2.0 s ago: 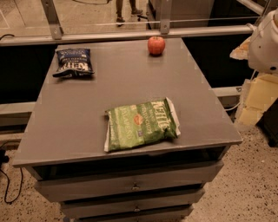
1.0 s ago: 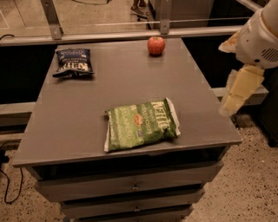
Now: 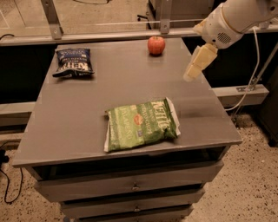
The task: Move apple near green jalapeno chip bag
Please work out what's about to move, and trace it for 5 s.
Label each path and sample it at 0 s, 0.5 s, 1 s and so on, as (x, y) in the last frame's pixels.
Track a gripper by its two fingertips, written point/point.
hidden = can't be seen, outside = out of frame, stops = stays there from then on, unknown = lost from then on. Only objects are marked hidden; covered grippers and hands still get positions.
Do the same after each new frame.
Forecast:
red apple: (156, 46) (156, 46) (156, 46) (156, 46) (156, 46) (156, 46) (156, 46) (157, 44) (156, 42) (155, 40) (154, 44)
robot gripper: (194, 29)/(185, 79) (189, 28)/(174, 72) (180, 29)/(162, 63) (171, 32)/(154, 56) (164, 33)/(149, 54) (157, 34)/(144, 51) (155, 36)/(144, 50) (154, 37)/(148, 47) (153, 36)/(147, 46) (152, 34)/(146, 45) (151, 37)/(145, 50)

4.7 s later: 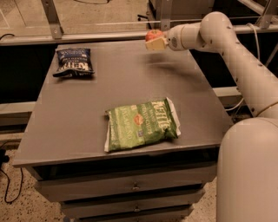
red apple: (155, 39) (153, 46) (152, 52) (152, 60) (153, 72) (150, 81) (146, 85) (144, 86) (147, 88) (149, 90) (146, 90)
robot gripper: (151, 34)/(146, 45) (150, 39)/(145, 53) (149, 45)/(143, 61) (150, 52)/(144, 71) (150, 63)/(147, 83) (147, 72)/(145, 92) (143, 75)/(142, 95) (141, 76)/(140, 96) (143, 73)/(144, 100) (147, 68)/(148, 102) (152, 62)/(153, 100)

